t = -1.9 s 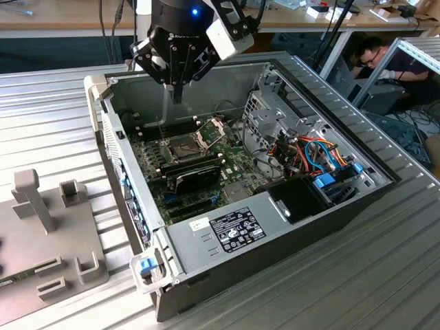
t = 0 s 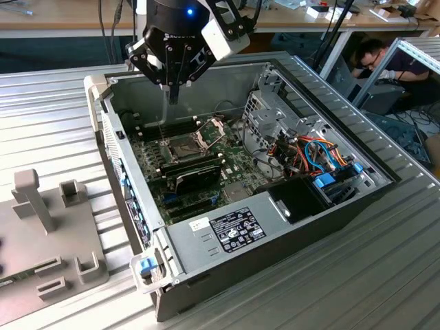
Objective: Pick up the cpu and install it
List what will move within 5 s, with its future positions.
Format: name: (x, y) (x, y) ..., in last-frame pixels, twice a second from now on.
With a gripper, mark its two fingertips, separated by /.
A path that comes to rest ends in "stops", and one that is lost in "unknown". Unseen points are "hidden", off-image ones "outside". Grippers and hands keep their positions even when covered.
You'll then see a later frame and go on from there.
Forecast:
gripper: (172, 101)/(171, 101) (170, 101)/(170, 101) (170, 101)/(169, 101) (169, 101)/(169, 101) (169, 101)/(168, 101) (168, 101)/(167, 101) (167, 102)/(166, 102) (165, 102)/(165, 102) stops

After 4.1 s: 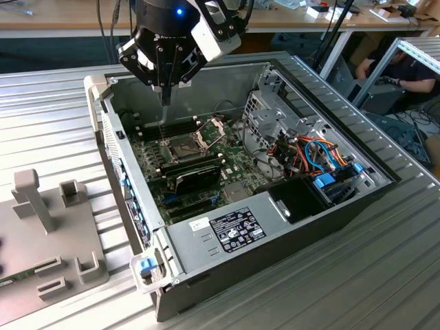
gripper: (164, 102)/(164, 102) (163, 102)/(163, 102) (162, 102)/(162, 102) (161, 103)/(161, 103) (159, 103)/(159, 103) (158, 103)/(158, 103) (157, 103)/(157, 103) (156, 103)/(156, 103) (155, 104)/(154, 104) (152, 104)/(152, 104) (151, 104)/(150, 104)

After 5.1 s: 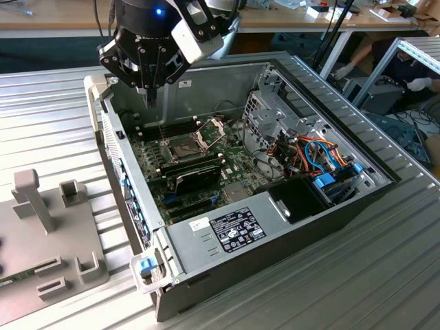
gripper: (150, 104)/(150, 104) (149, 105)/(149, 105) (148, 105)/(147, 105) (146, 105)/(145, 105) (144, 105)/(144, 105) (143, 106)/(142, 106) (142, 106)/(141, 106) (141, 106)/(140, 106) (140, 106)/(140, 106) stops

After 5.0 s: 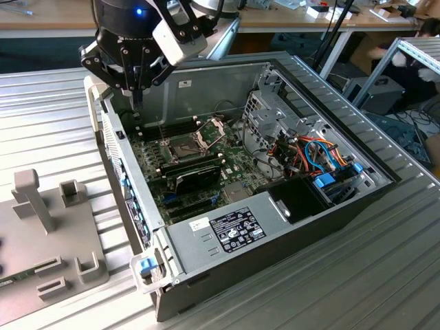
gripper: (137, 107)/(137, 107) (136, 107)/(136, 107) (135, 107)/(134, 107) (132, 107)/(132, 107) (130, 108)/(130, 108) (129, 108)/(129, 108) (129, 108)/(128, 108) stops

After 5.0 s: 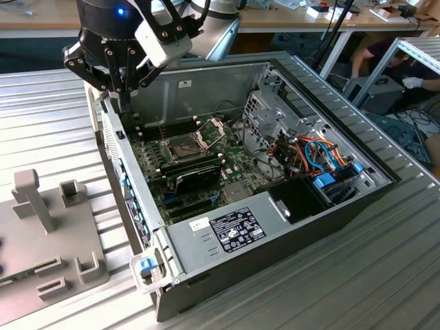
gripper: (125, 109)/(125, 109) (124, 109)/(124, 109) (123, 109)/(123, 109) (123, 109)/(122, 109) (123, 109)/(122, 109) (122, 109)/(121, 109) (119, 110)/(119, 110) (118, 110)/(118, 110) (118, 110)/(118, 110) (118, 110)/(118, 110) (114, 110)/(114, 110)

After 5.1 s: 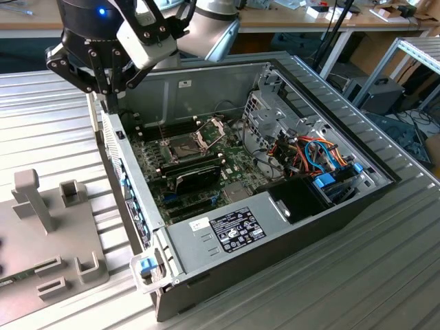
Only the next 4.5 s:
gripper: (114, 111)/(113, 111) (107, 112)/(107, 112) (98, 113)/(97, 113) (89, 115)/(88, 115) (76, 117)/(76, 117) (65, 119)/(65, 119) (53, 121)/(52, 121) (43, 123)/(43, 123) (32, 125)/(31, 125) (18, 127)/(18, 127)

